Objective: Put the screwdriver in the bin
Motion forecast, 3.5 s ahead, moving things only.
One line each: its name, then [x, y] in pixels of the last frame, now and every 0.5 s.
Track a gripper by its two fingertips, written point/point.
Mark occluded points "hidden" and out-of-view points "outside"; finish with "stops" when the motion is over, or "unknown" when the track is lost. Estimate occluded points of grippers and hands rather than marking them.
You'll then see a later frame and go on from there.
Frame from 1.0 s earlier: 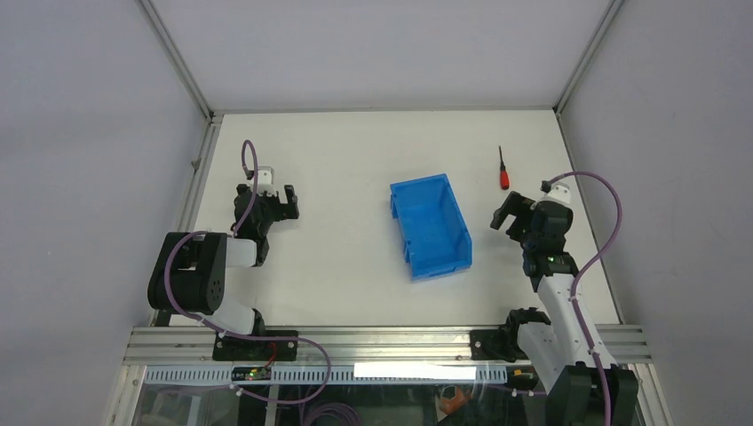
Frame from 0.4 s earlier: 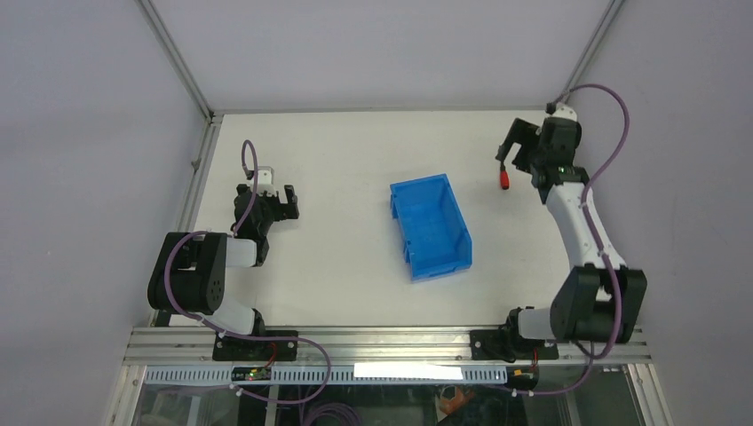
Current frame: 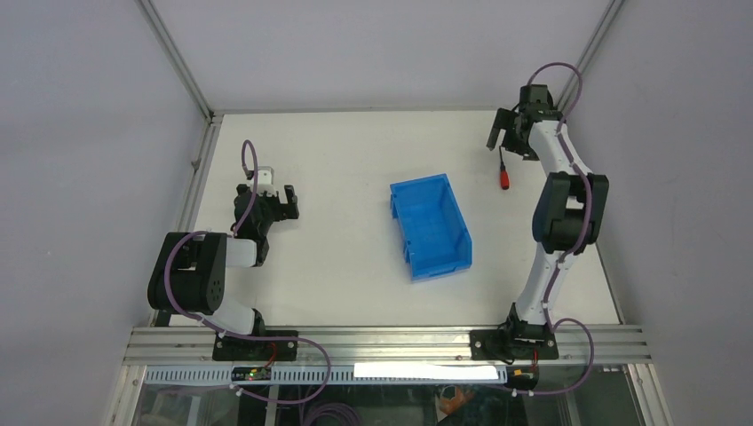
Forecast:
red-handled screwdriver: [502, 168] [501, 168] [511, 154] [492, 141] [434, 179] [427, 230] [426, 238] [426, 238]
robot's right gripper: [494, 148]/[524, 157] [499, 177]/[507, 179] [514, 166]/[517, 167] [496, 140]/[501, 140] [430, 201]/[434, 200] [427, 237]/[432, 236] [421, 243]/[436, 240] [423, 188]/[460, 185]

